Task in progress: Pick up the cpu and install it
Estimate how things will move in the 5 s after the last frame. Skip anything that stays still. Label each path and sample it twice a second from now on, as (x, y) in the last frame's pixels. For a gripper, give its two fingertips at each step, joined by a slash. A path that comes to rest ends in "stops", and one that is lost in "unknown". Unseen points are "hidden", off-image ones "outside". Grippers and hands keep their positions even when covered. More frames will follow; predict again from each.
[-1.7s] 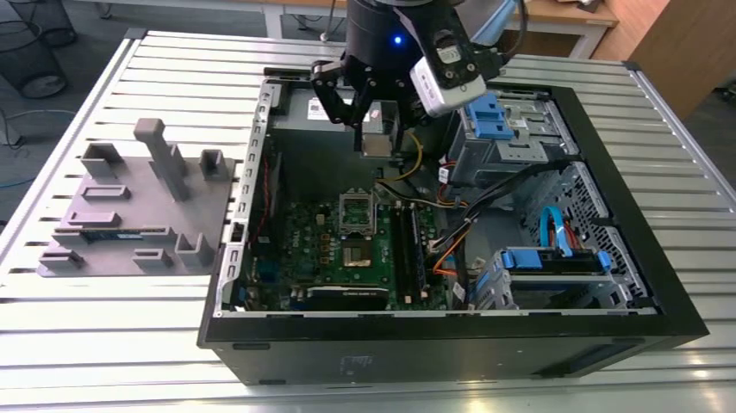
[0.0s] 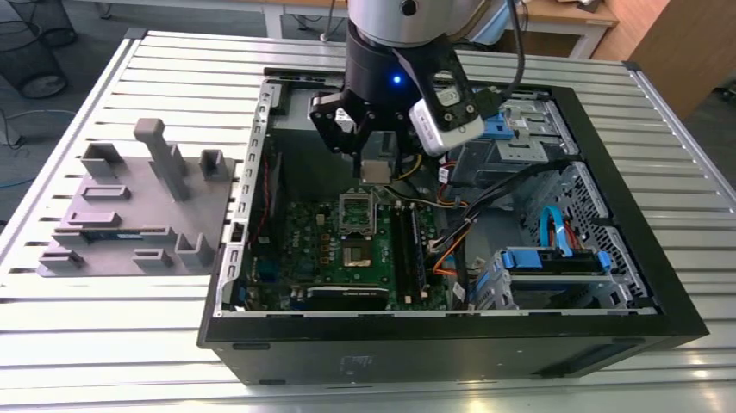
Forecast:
square silver CPU chip: (375, 171) (374, 179) (374, 186) (373, 193) (372, 198) (372, 203) (371, 207) (371, 209) (371, 212) (370, 215) (370, 218)
gripper: (393, 181)/(361, 181) (393, 188)/(361, 188) (392, 195)/(360, 195) (392, 203)/(360, 203) (391, 209)/(359, 209) (390, 214)/(359, 214) (390, 217)/(359, 217) (389, 221)/(359, 222) stops

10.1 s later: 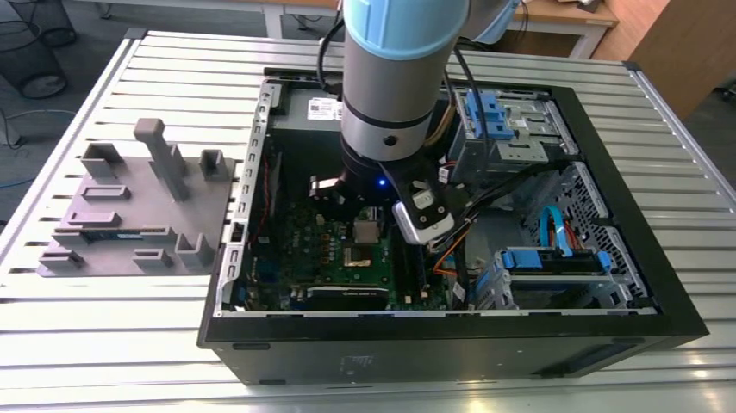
square silver CPU chip: (366, 232) (365, 232) (365, 233) (365, 233) (363, 233) (363, 235) (362, 236) (362, 238) (361, 240) stops
gripper: (385, 241)/(356, 242) (384, 241)/(355, 242) (383, 241)/(355, 242) (383, 242)/(355, 242) (383, 242)/(355, 243) (382, 244)/(354, 245) (381, 245)/(353, 246) (380, 248)/(353, 248) (380, 250)/(352, 251) stops

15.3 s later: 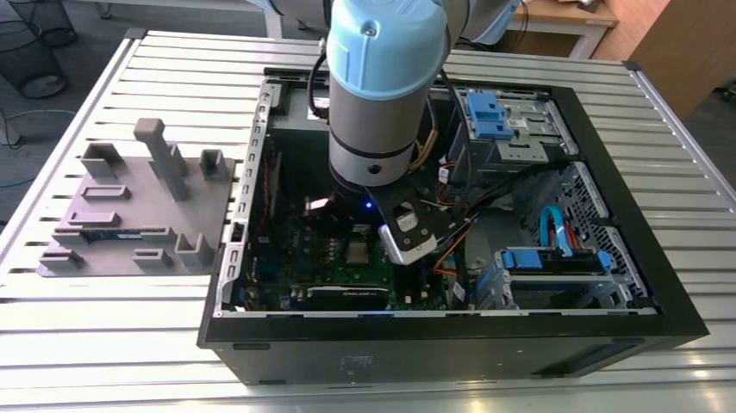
gripper: (375, 256)/(351, 256) (367, 256)/(358, 256) (363, 256)/(362, 256) stops

